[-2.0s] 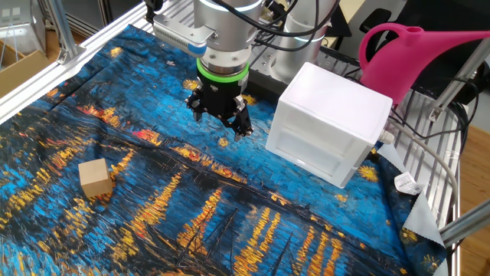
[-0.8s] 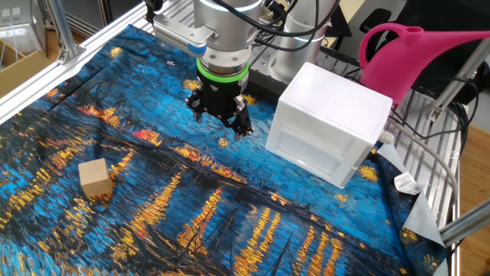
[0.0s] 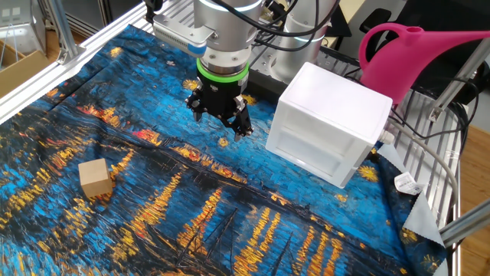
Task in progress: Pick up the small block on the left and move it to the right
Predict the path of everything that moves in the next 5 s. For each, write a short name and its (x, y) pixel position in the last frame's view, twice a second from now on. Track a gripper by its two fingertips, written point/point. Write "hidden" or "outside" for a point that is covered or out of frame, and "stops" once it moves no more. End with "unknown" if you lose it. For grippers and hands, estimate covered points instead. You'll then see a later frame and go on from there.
gripper: (237, 139)/(200, 119) (237, 139)/(200, 119) (227, 139)/(209, 126) (221, 136)/(215, 131) (216, 135)/(215, 134) (203, 136)/(203, 136) (187, 142)/(187, 142) (167, 149)/(167, 149) (146, 154)/(146, 154) stops

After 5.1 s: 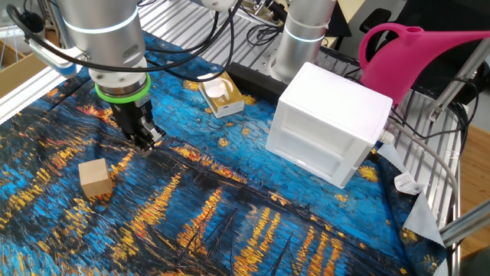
gripper: (146, 154)/(146, 154) (145, 154)/(145, 154) (146, 154)/(146, 154) (145, 154)/(145, 154) (146, 154)/(146, 154) (146, 153)/(146, 153) (144, 154)/(144, 154) (133, 158)/(133, 158) (113, 165)/(113, 165) (87, 169)/(87, 169) (88, 168)/(88, 168)

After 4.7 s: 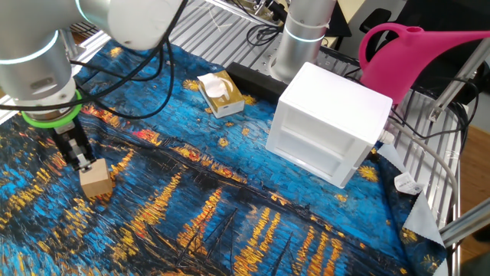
gripper: (86, 169)/(86, 169) (88, 169)/(88, 169) (88, 172)/(86, 167) (91, 180)/(80, 158) (85, 189)/(70, 155) (87, 189)/(73, 155) (86, 193)/(74, 159) (89, 194)/(76, 161) (89, 194)/(74, 161) (83, 195)/(68, 162) (85, 193)/(71, 160)

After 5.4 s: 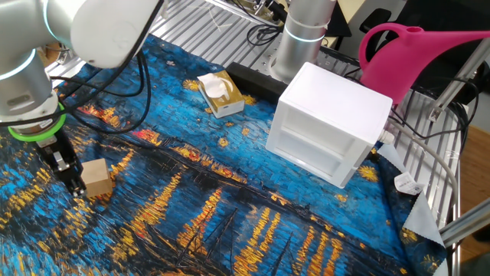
gripper: (83, 194)/(69, 161) (82, 192)/(71, 161) (81, 192)/(75, 165) (79, 194)/(73, 165) (80, 192)/(73, 160) (79, 185)/(72, 150) (85, 180)/(78, 146) (87, 183)/(81, 150) (90, 183)/(84, 150) (93, 184)/(87, 152) (94, 188)/(88, 157)

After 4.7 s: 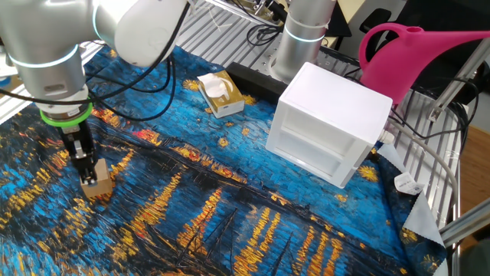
small wooden block: (96, 178) (96, 178) (96, 178) (95, 177) (95, 176) (95, 175) (96, 173) (97, 168) (103, 163) (116, 156) (129, 148)
gripper: (93, 186)/(87, 154) (94, 189)/(89, 161) (96, 191)/(89, 161) (97, 194)/(90, 163) (97, 195)/(91, 167) (97, 193)/(91, 170) (96, 191)/(93, 173) (98, 186)/(95, 167) (102, 183)/(99, 164) (119, 174)/(114, 154) (131, 163)/(126, 143)

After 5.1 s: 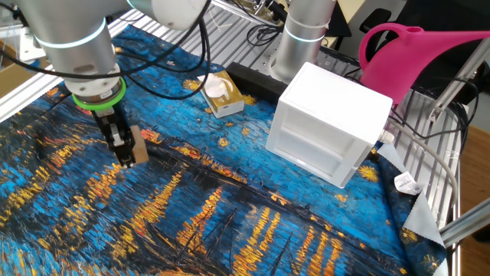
small wooden block: (132, 146) (136, 143) (135, 144) (135, 145) (134, 144) (135, 143) (134, 144) (135, 144) (136, 144) (150, 148) (159, 152)
gripper: (131, 163)/(126, 143) (134, 162)/(129, 142) (133, 163)/(128, 143) (135, 162)/(128, 142) (136, 163)/(125, 144) (137, 161)/(126, 143) (137, 161)/(124, 144) (137, 161)/(125, 144) (138, 161)/(126, 144) (150, 163)/(137, 146) (163, 169)/(151, 150)

